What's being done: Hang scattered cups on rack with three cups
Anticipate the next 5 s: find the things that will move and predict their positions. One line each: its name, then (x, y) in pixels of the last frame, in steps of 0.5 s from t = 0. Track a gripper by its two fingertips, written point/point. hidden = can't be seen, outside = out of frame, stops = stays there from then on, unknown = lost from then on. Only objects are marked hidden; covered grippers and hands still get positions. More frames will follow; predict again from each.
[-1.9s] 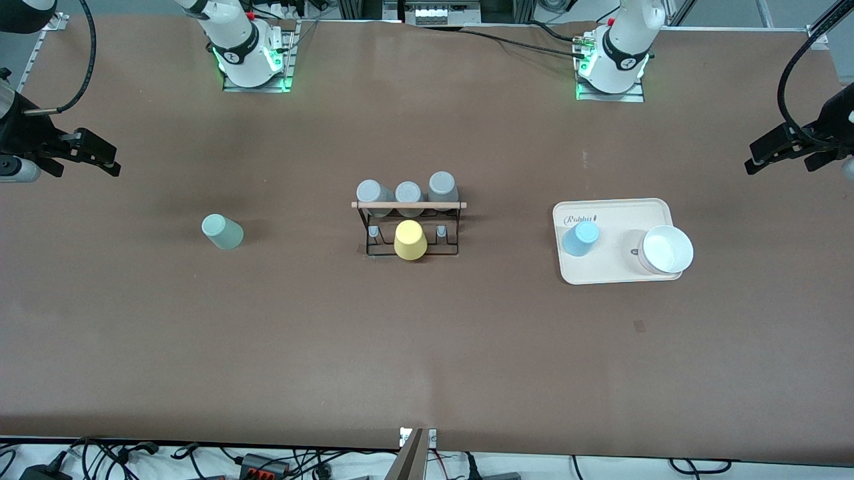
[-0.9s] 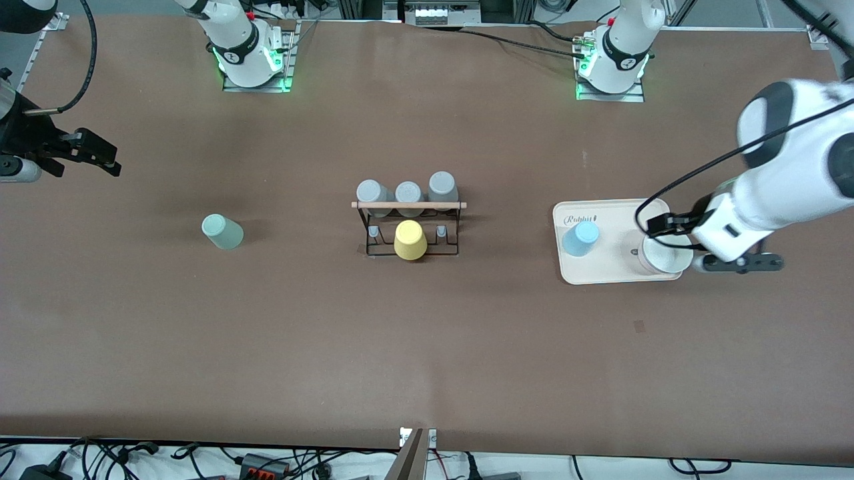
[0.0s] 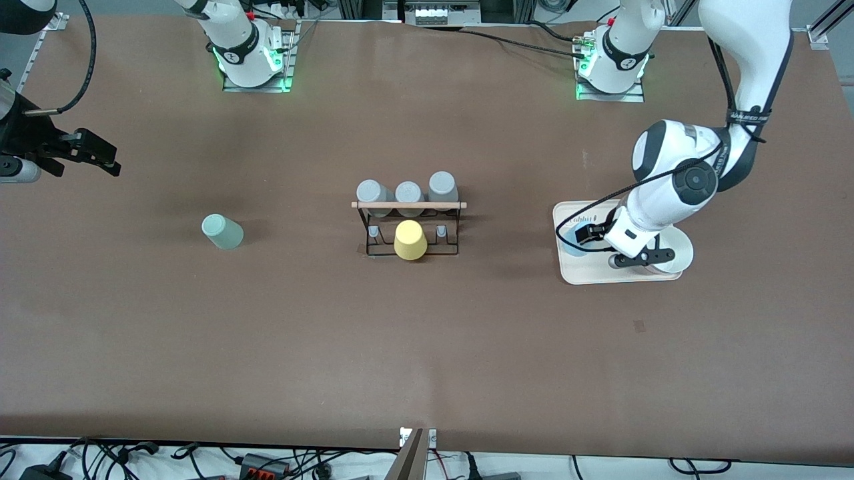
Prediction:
light blue cup: (580, 239) (581, 239) (585, 246) (588, 253) (538, 248) (479, 235) (455, 231) (450, 233) (445, 235) stops
robot's left gripper: (583, 242)/(618, 237) (569, 237)/(602, 232) (573, 236)/(596, 233) (582, 250)/(606, 246) (533, 245)/(558, 235) (464, 227)/(489, 215) (442, 226)/(466, 213) (433, 232)/(456, 220) (435, 237)/(457, 225) (433, 237)/(457, 223) (434, 244)/(464, 225)
robot's right gripper: (64, 172)/(116, 172) (63, 171)/(115, 172) (64, 172)/(115, 172) (68, 174)/(119, 174) (91, 184)/(140, 183) (102, 189)/(150, 188) (105, 192)/(153, 190) (107, 194)/(154, 192) (112, 198)/(158, 196) (109, 204)/(156, 202) (112, 205)/(158, 203)

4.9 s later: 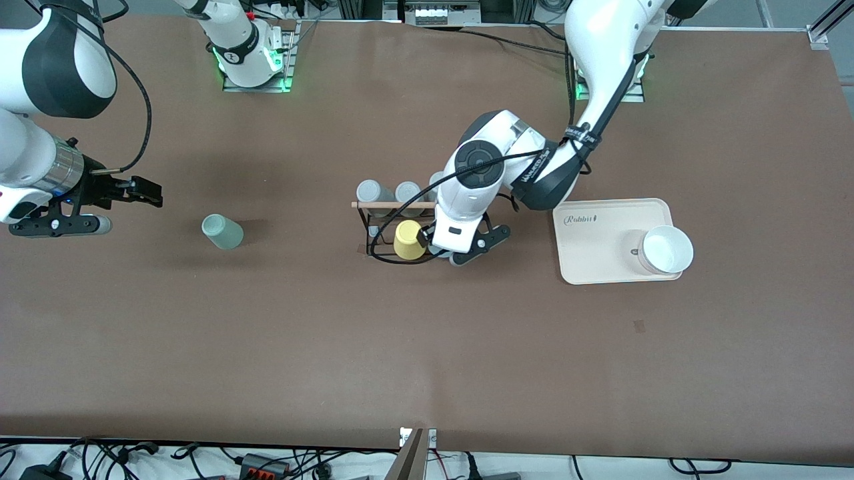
mint green cup: (223, 232) (223, 232) (223, 232) (223, 232) (223, 232) (223, 232) (250, 234) (283, 237) (321, 238) (359, 236) (370, 235)
robot's left gripper: (431, 241)/(461, 223) (492, 259)/(523, 239) (594, 259)/(633, 237) (660, 239)/(707, 227) (721, 196)/(774, 193) (725, 171)/(779, 171) (742, 162)/(799, 162) (752, 146)/(811, 146) (750, 150)/(808, 150) stops
robot's right gripper: (111, 204)/(158, 203) (131, 219)/(174, 218) (165, 229)/(203, 228) (191, 234)/(228, 233) (197, 231)/(232, 231) (201, 230)/(235, 229) (198, 235)/(224, 235) (234, 238)/(263, 237) (305, 230)/(336, 231) (343, 228)/(372, 234) (353, 226)/(381, 232)

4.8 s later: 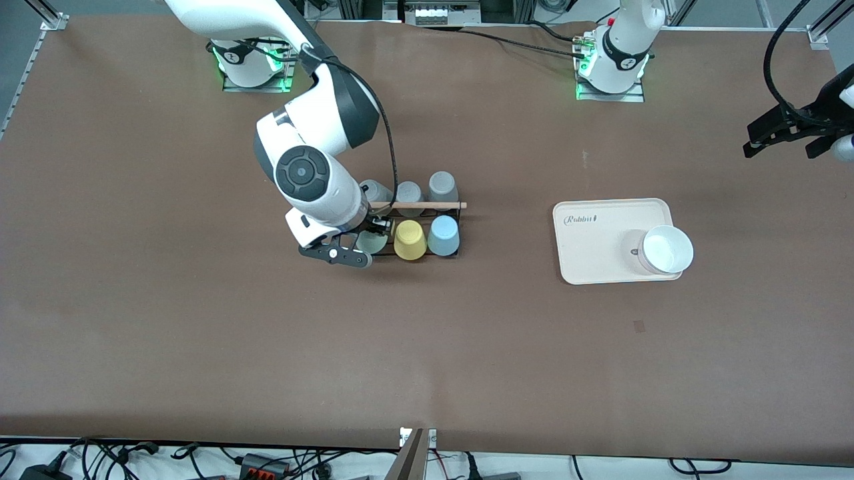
robot's left gripper: (748, 152)/(806, 153) (747, 153)/(805, 154) (746, 154)/(804, 154) (746, 154)/(804, 154) (745, 154)/(803, 155) (745, 154)/(803, 155) (747, 154)/(804, 155) (756, 162)/(815, 162) stops
robot's right gripper: (352, 226)/(380, 232) (353, 228)/(381, 234) (356, 229)/(382, 235) (351, 229)/(386, 238) (326, 238)/(366, 249) (232, 258)/(275, 268) (111, 255)/(159, 261) (34, 239)/(88, 240) (45, 217)/(99, 217) (67, 185)/(119, 186) (63, 175)/(115, 175)

